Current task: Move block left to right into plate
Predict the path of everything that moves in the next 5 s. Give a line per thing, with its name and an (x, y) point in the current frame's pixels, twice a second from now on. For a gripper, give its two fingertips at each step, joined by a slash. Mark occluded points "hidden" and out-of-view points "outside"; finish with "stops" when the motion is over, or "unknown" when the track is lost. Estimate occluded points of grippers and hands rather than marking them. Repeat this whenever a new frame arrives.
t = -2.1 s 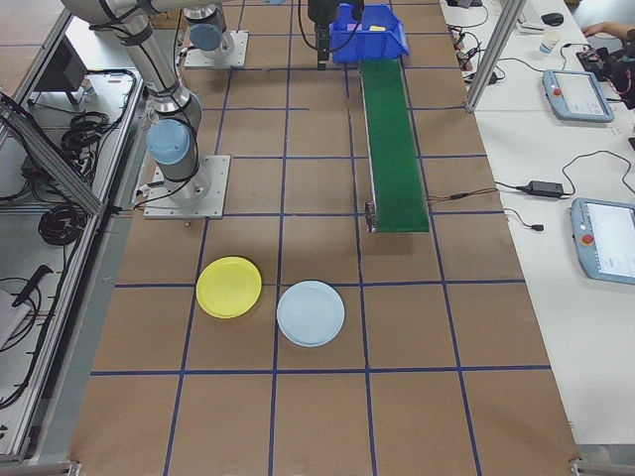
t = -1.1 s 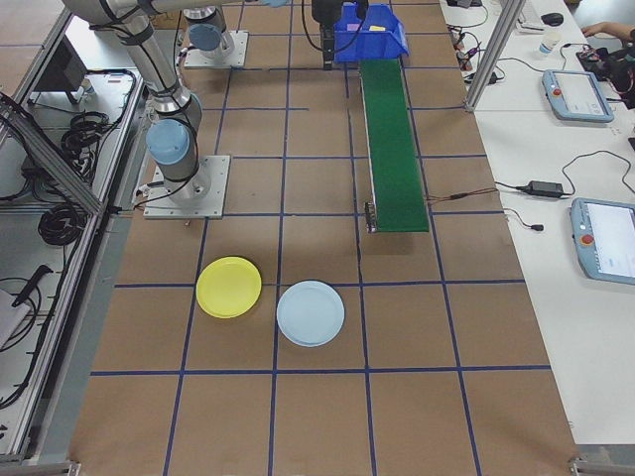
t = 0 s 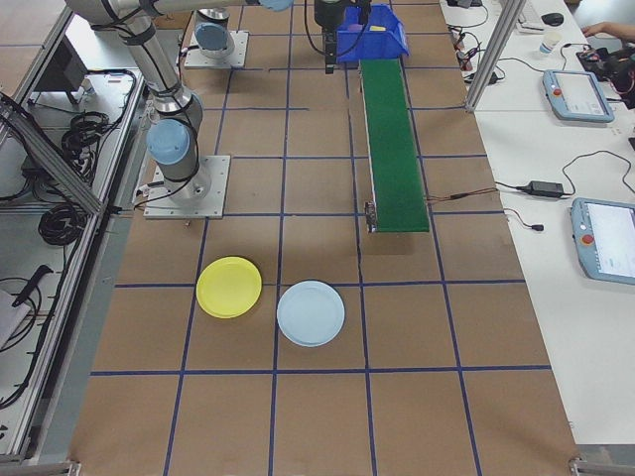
purple block: hidden hidden hidden hidden (370, 12) (372, 36) (375, 59) (376, 61) (377, 70) (377, 78) (378, 84)
robot's left gripper: (366, 13)/(364, 25) (360, 36)/(358, 44) (363, 31)/(361, 37) outside/(368, 2) (377, 15)/(376, 21) (380, 46)/(380, 56) (381, 44)/(381, 56) (388, 11)/(386, 25) (387, 5)/(384, 19) (384, 19)/(382, 32) (382, 27)/(380, 39)

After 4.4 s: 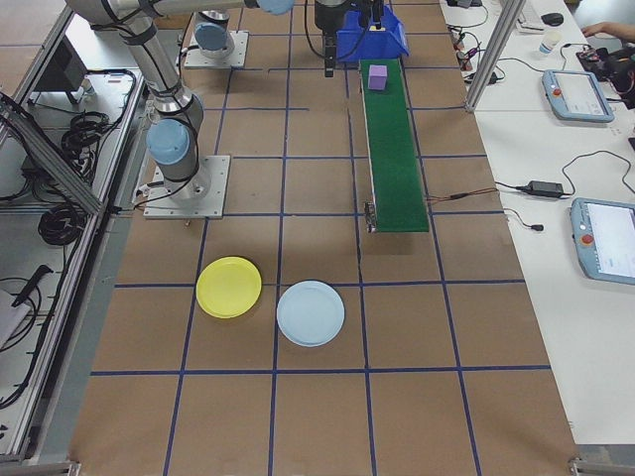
purple block: (377, 77) (378, 83) (379, 89) (380, 96) (381, 102) (382, 108) (383, 115) (384, 122) hidden hidden hidden
yellow block: (377, 33) (377, 33) (377, 33) (379, 30) (387, 16) (388, 26) (385, 47) (382, 60) (384, 68) (386, 76) (387, 83)
robot's left gripper: (385, 18)/(382, 30) (382, 27)/(380, 39) (381, 32)/(380, 39) (384, 28)/(383, 34) outside/(393, 5) (390, 23)/(387, 28) (388, 43)/(382, 53) (385, 29)/(381, 40) outside/(366, 12) outside outside
robot's right gripper: (329, 55)/(330, 76) (329, 55)/(330, 76) (329, 55)/(330, 76) (329, 55)/(330, 76) (331, 56)/(331, 77) (346, 64)/(343, 90) (373, 119)/(366, 146) (394, 154)/(388, 181) (394, 153)/(389, 181) (394, 149)/(391, 178) (394, 147)/(392, 176)

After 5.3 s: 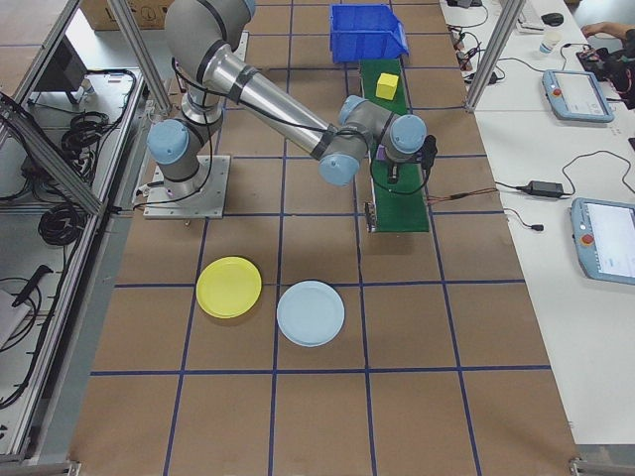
purple block: (387, 149) (388, 156) (389, 163) (390, 170) (391, 177) (391, 189) (391, 202) (362, 237) (331, 274) (303, 307) (310, 316)
yellow block: (387, 86) (388, 92) (389, 98) (390, 104) (391, 110) hidden hidden hidden hidden (396, 145) (397, 152)
robot's right gripper: (395, 147)/(392, 175) (399, 139)/(397, 168) (399, 146)/(397, 175) (397, 151)/(395, 179) (399, 158)/(397, 184) (396, 179)/(396, 186) (395, 195)/(396, 199) (363, 253)/(364, 258) (313, 290)/(315, 305) (307, 285)/(308, 316) (315, 281)/(316, 314)

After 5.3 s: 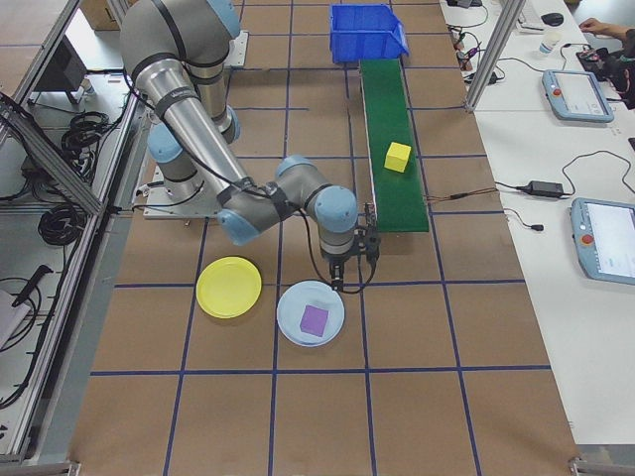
yellow block: (398, 157) (398, 165) (398, 173) (399, 182) (398, 190) (395, 195) (391, 201) (357, 223) (316, 243) (274, 263) (244, 277)
robot's right gripper: (334, 257)/(334, 289) (387, 197)/(385, 227) (414, 182)/(409, 212) (419, 172)/(412, 200) (417, 172)/(409, 199) (410, 188)/(408, 195) (397, 200)/(397, 203) (360, 224)/(360, 227) (293, 253)/(293, 256) (263, 255)/(256, 282) (253, 257)/(245, 288)

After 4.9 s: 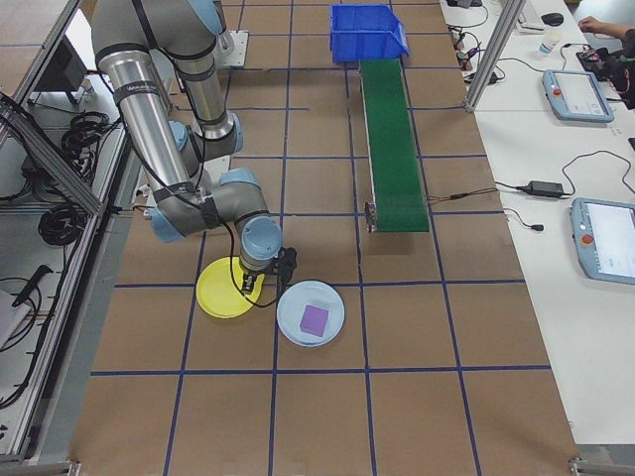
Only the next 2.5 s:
robot's right gripper: (256, 257)/(248, 287) (253, 258)/(245, 289) (298, 236)/(295, 264) (324, 170)/(326, 193) (334, 113)/(332, 133) (349, 52)/(345, 71)

